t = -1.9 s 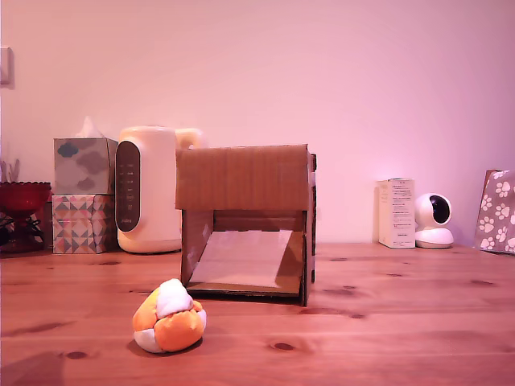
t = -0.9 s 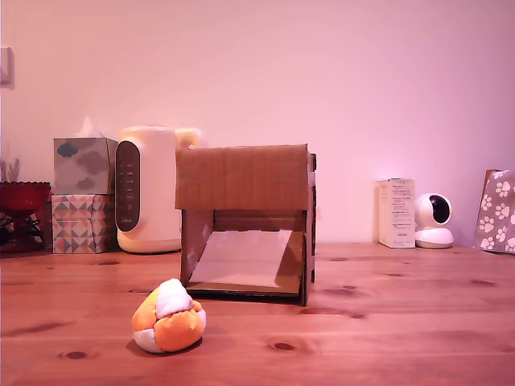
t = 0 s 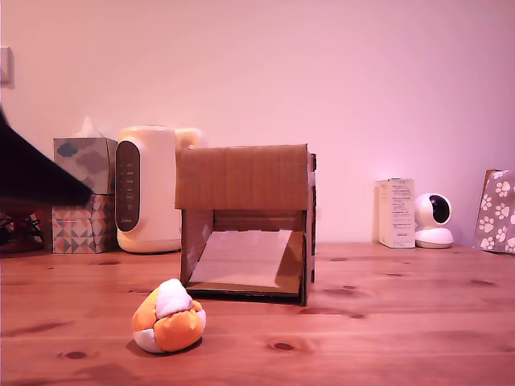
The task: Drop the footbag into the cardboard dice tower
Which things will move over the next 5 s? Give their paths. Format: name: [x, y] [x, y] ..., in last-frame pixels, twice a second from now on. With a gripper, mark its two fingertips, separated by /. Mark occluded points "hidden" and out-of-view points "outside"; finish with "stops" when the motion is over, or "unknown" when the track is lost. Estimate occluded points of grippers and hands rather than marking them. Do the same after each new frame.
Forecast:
orange and white footbag: [169, 318] [169, 318] [169, 318] [169, 318] [173, 296] [171, 165] [186, 47] [236, 89] [246, 113] [223, 251] [219, 273]
gripper: [94, 190]/[94, 189] [107, 232]/[140, 217] [131, 262]/[173, 254] [165, 301]/[209, 296] [182, 304]/[188, 304] [179, 163]/[184, 160] [189, 51]/[195, 48] [244, 88]/[250, 86] [253, 117]/[258, 115] [232, 122]/[270, 106] [222, 87]/[231, 80]

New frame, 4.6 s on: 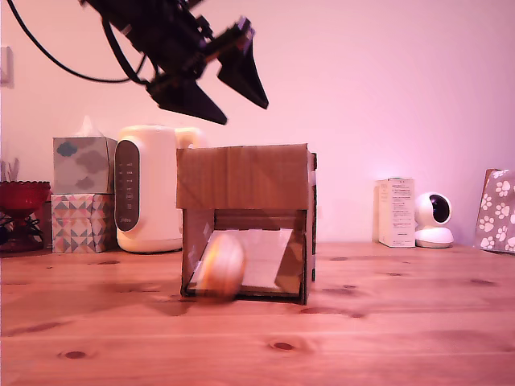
orange and white footbag: [220, 266] [219, 274] [217, 282] [216, 287] [216, 287] [216, 287] [216, 287] [216, 287] [212, 263] [206, 228] [204, 192]
gripper: [229, 121]/[268, 104] [225, 85]/[231, 80] [198, 61]/[198, 61] [160, 143]/[160, 143] [139, 204]/[140, 204] [159, 206]/[160, 206] [163, 253]/[199, 245] [182, 257]/[230, 249] [199, 286]/[239, 282] [220, 281]/[225, 280] [208, 183]/[212, 181]

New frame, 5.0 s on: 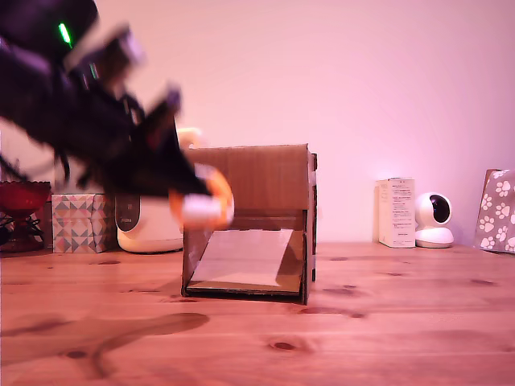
orange and white footbag: [201, 197] [225, 151] [248, 105] [254, 96] [236, 242] [221, 289] stops
gripper: [209, 196]/[213, 193] [210, 32]/[213, 29] [254, 53]/[258, 51] [261, 101]/[264, 99] [238, 113]/[273, 98] [232, 86]/[239, 82] [212, 112]/[212, 112] [174, 160]/[174, 160] [147, 207]/[147, 207] [162, 204]/[164, 203] [170, 223]/[208, 207]

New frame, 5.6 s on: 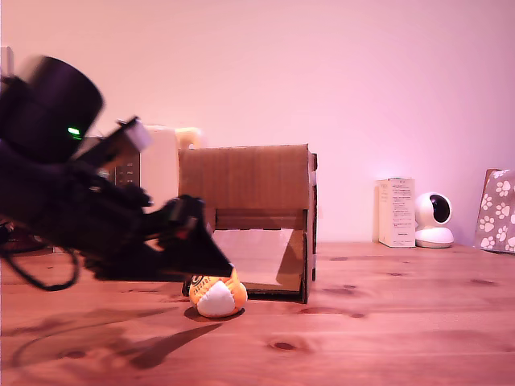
orange and white footbag: [219, 290] [217, 286] [209, 244] [205, 127] [235, 80] [255, 74] [246, 162] [223, 274] [215, 283] [211, 289] [211, 289]
gripper: [187, 277]/[232, 269] [210, 288]/[233, 285] [213, 249]/[216, 248] [202, 84]/[204, 82] [228, 18]/[230, 16] [264, 96]/[266, 94] [254, 108]/[261, 105] [230, 111]/[265, 91] [245, 58]/[247, 57] [217, 74]/[218, 74] [150, 135]/[150, 135]

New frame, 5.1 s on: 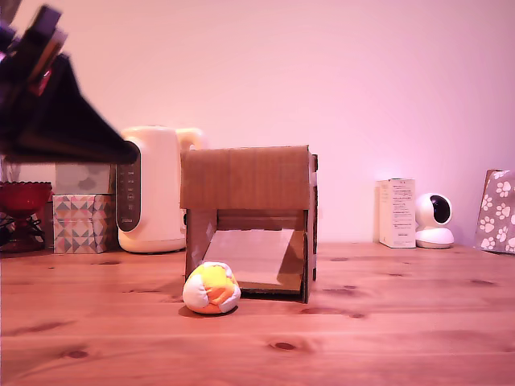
orange and white footbag: [211, 289] [211, 289] [211, 289] [211, 289] [210, 288] [209, 278] [202, 223] [187, 123] [213, 53] [247, 87] [243, 165]
gripper: [139, 151]/[139, 150] [127, 197]/[128, 197] [149, 222]/[168, 213] [153, 258]/[200, 245] [186, 275]/[233, 266] [213, 291]/[223, 289] [204, 237]/[208, 235] [196, 119]/[200, 115] [218, 36]/[221, 33] [256, 101]/[260, 99] [251, 110]/[268, 102]

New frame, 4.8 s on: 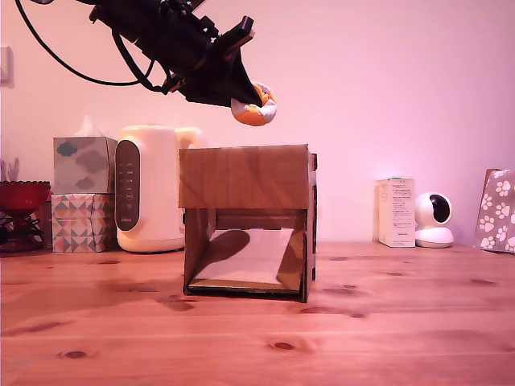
orange and white footbag: [253, 104] [227, 257] [222, 288] stops
gripper: [259, 107]/[263, 105] [244, 115]/[267, 104] [227, 79]/[228, 78] [212, 115]/[213, 115] [155, 143]/[155, 143] [134, 184]/[134, 184] [147, 165]/[147, 165] [189, 224]/[190, 223] [180, 235]/[218, 224] [193, 276]/[237, 269] [216, 276]/[241, 273]

